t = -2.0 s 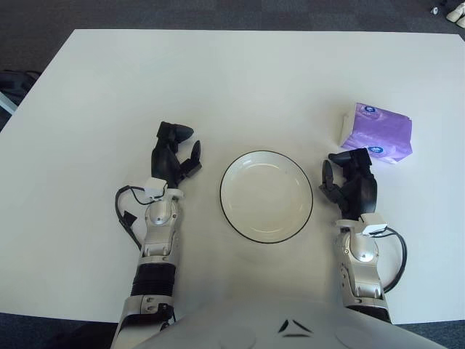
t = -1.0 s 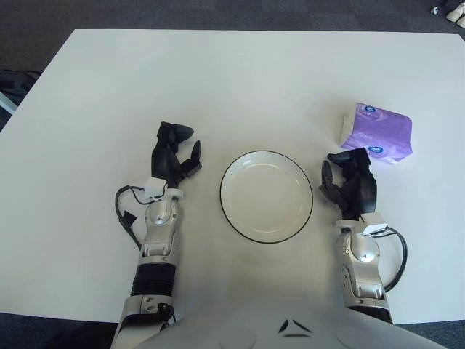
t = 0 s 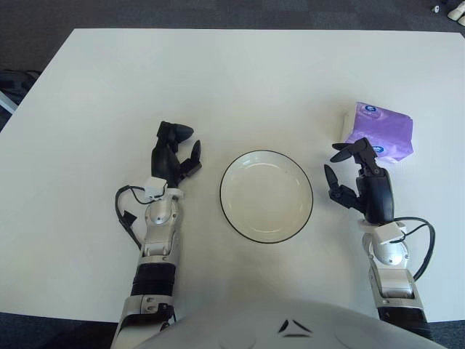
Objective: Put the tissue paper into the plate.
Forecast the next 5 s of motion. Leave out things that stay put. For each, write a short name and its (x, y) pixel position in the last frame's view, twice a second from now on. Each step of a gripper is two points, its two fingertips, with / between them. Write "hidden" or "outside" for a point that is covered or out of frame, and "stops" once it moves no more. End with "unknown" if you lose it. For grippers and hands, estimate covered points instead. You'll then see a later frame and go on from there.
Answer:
right gripper: (325, 165)/(331, 160) (345, 153)/(352, 131) (355, 148)/(365, 113) (355, 149)/(365, 111) (387, 128)/(411, 55) (383, 134)/(404, 60) (379, 140)/(397, 66) (372, 146)/(384, 72) (362, 154)/(365, 82) (349, 155)/(345, 89) (346, 154)/(341, 92)

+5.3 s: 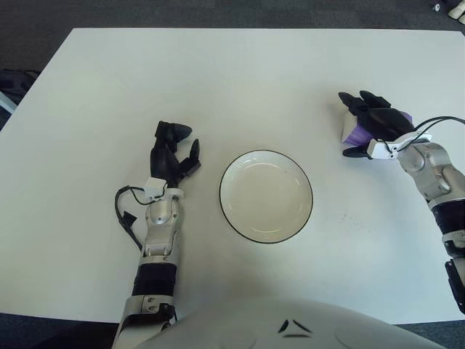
purple tissue pack: (377, 130) (378, 130) (379, 131) (379, 132) (379, 135) (377, 138) (375, 140) (372, 136) (367, 117) (356, 103) (338, 96)
right gripper: (344, 153)/(339, 93) (343, 150)/(342, 91) (342, 145)/(348, 88) (341, 141)/(348, 96) (343, 138)/(348, 117) (345, 138)/(352, 131) (344, 140)/(351, 134) (343, 138)/(349, 133) (346, 126)/(351, 121) (341, 118)/(345, 115) (324, 117)/(327, 115)

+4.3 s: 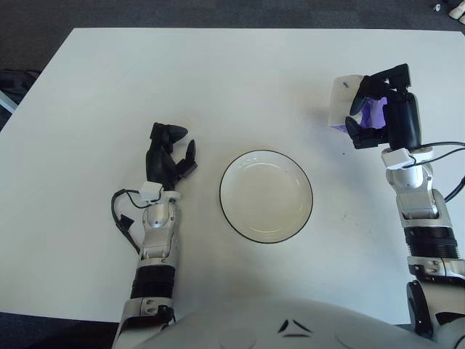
purple tissue pack: (363, 105) (346, 99) (324, 102) (297, 122) (270, 141) (272, 154) (272, 164) (269, 165) (264, 169) (262, 172) (262, 172)
right gripper: (347, 118)/(352, 114) (331, 117)/(334, 115) (313, 126)/(316, 124) (295, 147)/(297, 144) (276, 168)/(278, 164) (281, 183)/(280, 179) (283, 193)/(281, 190) (276, 192)/(262, 183) (278, 200)/(236, 161) (285, 209)/(228, 150) (289, 214)/(229, 150)

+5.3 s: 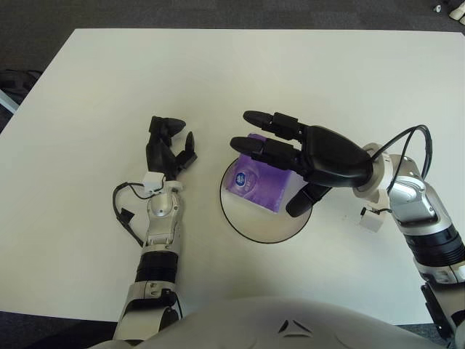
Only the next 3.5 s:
right gripper: (288, 212)/(231, 142) (300, 156)/(295, 65) (318, 146)/(320, 93) (331, 136)/(336, 110) (337, 126)/(343, 123) (331, 131)/(336, 129) (329, 137)/(334, 134) (330, 144)/(335, 142)

